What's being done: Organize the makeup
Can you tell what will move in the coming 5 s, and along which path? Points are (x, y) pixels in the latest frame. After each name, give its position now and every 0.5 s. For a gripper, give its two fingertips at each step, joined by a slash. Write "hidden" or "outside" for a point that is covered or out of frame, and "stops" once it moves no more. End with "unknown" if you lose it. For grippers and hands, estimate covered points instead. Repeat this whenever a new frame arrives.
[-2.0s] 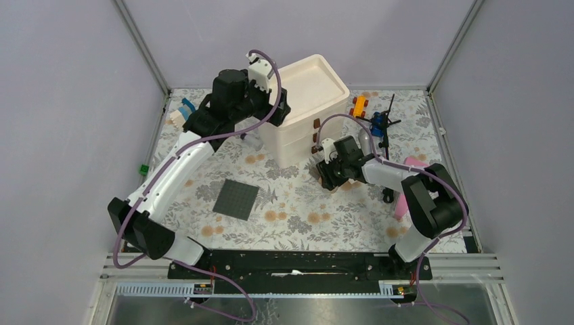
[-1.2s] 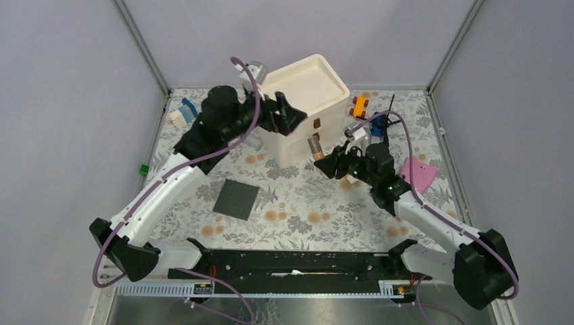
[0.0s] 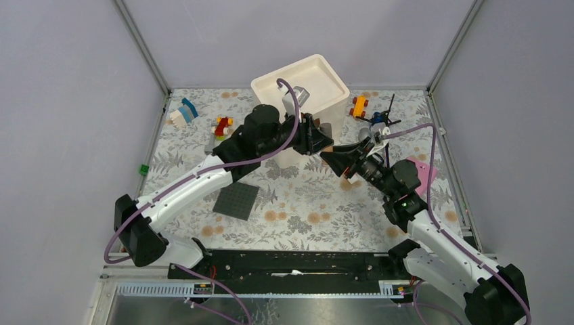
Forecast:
tan foundation bottle with gray cap: (326, 139) (322, 107) (312, 70) (302, 61) stops
robot's left gripper: (328, 138)/(333, 141) (331, 121)/(338, 124) (318, 59)/(326, 63) (306, 55)/(313, 59) (303, 54)/(310, 57) (303, 55)/(310, 59) (302, 57)/(310, 61) (297, 54)/(313, 63) (290, 54)/(313, 65) (272, 33)/(299, 40) (191, 88)/(211, 69)
robot's right gripper: (321, 152)/(326, 147) (330, 155)/(349, 141) (343, 162)/(366, 151) (341, 164)/(364, 154) (340, 165)/(363, 156) (340, 166)/(363, 156) (340, 166)/(363, 156) stops

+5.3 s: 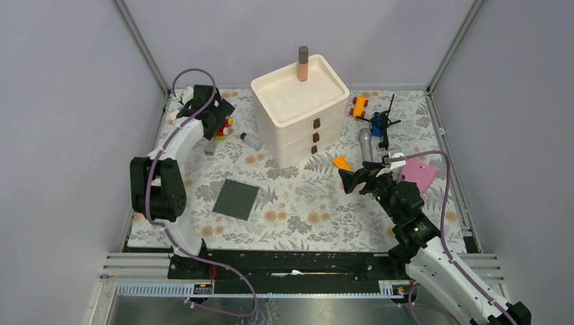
clear bottle with black cap: (251, 141) (251, 141) (251, 141) (251, 141) (251, 141) (251, 141) (251, 141) (243, 126) (235, 86) (258, 55) (287, 70)
robot's left gripper: (215, 130)/(230, 111) (227, 139)/(238, 120) (237, 145)/(249, 128) (241, 145)/(251, 131) (244, 145)/(253, 132) (243, 144)/(252, 132) (245, 141)/(249, 135) (239, 136)/(244, 130) (211, 72)/(220, 66) (254, 47)/(265, 48) (288, 60)/(297, 64)
robot's right gripper: (340, 169)/(362, 162) (340, 170)/(362, 163) (340, 170)/(363, 164) (342, 169)/(365, 163) (345, 167)/(368, 162) (345, 167)/(369, 161) (345, 167)/(369, 161) (346, 167)/(369, 161) (350, 163)/(373, 159) stops

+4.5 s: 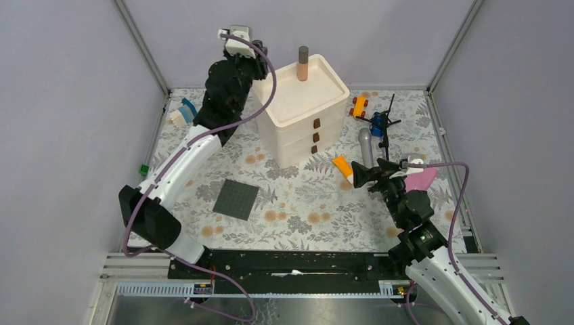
clear bottle with black cap: (258, 55) (287, 70) (285, 66) (287, 68) (288, 71) stops
robot's left gripper: (255, 47)/(265, 48) (288, 60)/(297, 64) (281, 54)/(290, 57) (284, 58)/(293, 61) (286, 61)/(294, 63) (281, 60)/(298, 65) (277, 51)/(302, 59) (247, 56)/(276, 59) (238, 103)/(264, 101) (228, 116)/(255, 114) (226, 119)/(252, 117)
robot's right gripper: (353, 161)/(377, 158) (353, 162)/(378, 159) (353, 162)/(378, 159) (354, 162)/(378, 159) (355, 162)/(379, 159) (355, 162)/(379, 159) (345, 167)/(370, 164) (347, 166)/(371, 165) (340, 172)/(360, 170) (339, 178)/(355, 175) (342, 177)/(351, 175)

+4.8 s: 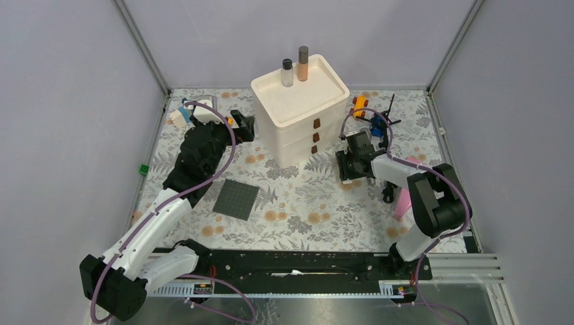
orange tube with white cap: (344, 171) (339, 167) (334, 164) (331, 163) (333, 163) (332, 159) (319, 130) (288, 81) (282, 76) hidden hidden
robot's left gripper: (226, 119)/(253, 116) (238, 121)/(262, 121) (292, 139)/(308, 144) (326, 160)/(341, 166) (329, 156)/(340, 159) (335, 155)/(338, 155) (323, 119)/(327, 120) (289, 72)/(293, 73) (278, 65)/(282, 66) (269, 69)/(273, 70) (268, 67)/(272, 68)
robot's right gripper: (341, 177)/(351, 175) (342, 180)/(351, 179) (330, 175)/(337, 171) (328, 178)/(333, 173) (329, 178)/(334, 173) (330, 179)/(336, 172) (332, 179)/(346, 166) stops

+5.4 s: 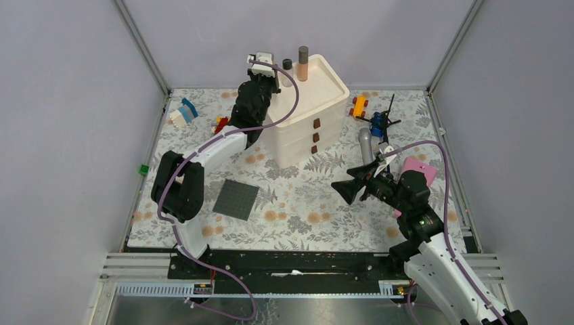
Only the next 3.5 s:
robot's left gripper: (272, 64)/(275, 64) (270, 64)/(279, 65) (269, 63)/(279, 64) (267, 57)/(280, 58) (260, 42)/(276, 44) (213, 52)/(244, 46) (210, 159)/(238, 153) (201, 171)/(229, 168)
robot's right gripper: (332, 183)/(346, 170) (332, 182)/(347, 170) (332, 182)/(347, 170) (332, 182)/(347, 170) (332, 182)/(348, 169) (337, 161)/(359, 160) (350, 168)/(375, 173) (369, 175)/(395, 182)

